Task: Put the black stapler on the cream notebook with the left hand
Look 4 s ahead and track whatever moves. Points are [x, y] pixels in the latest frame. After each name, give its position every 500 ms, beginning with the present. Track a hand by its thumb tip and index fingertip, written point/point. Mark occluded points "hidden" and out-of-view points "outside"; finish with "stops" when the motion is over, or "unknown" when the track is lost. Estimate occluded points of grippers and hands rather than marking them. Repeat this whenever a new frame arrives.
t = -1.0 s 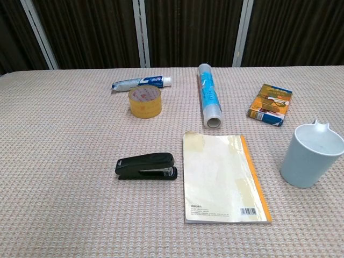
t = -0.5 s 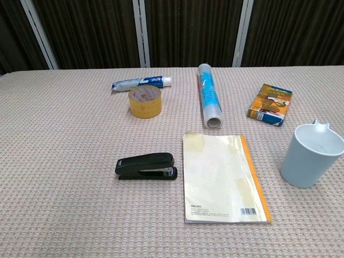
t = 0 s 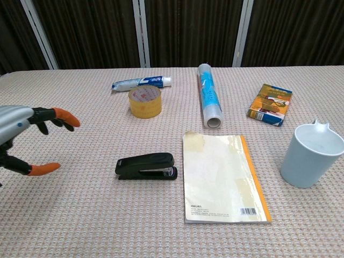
black stapler: [146, 167] [146, 167] [149, 166] [155, 157] [161, 142] [165, 138] [203, 156] [223, 163] [228, 170]
left robot hand: [60, 165]/[79, 125] [119, 178]/[137, 144] [136, 173]/[146, 150] [149, 165]/[153, 146] [155, 151]/[156, 131] [157, 149]/[158, 127] [196, 164]/[198, 144] [217, 169]/[219, 151] [223, 174]/[227, 156]

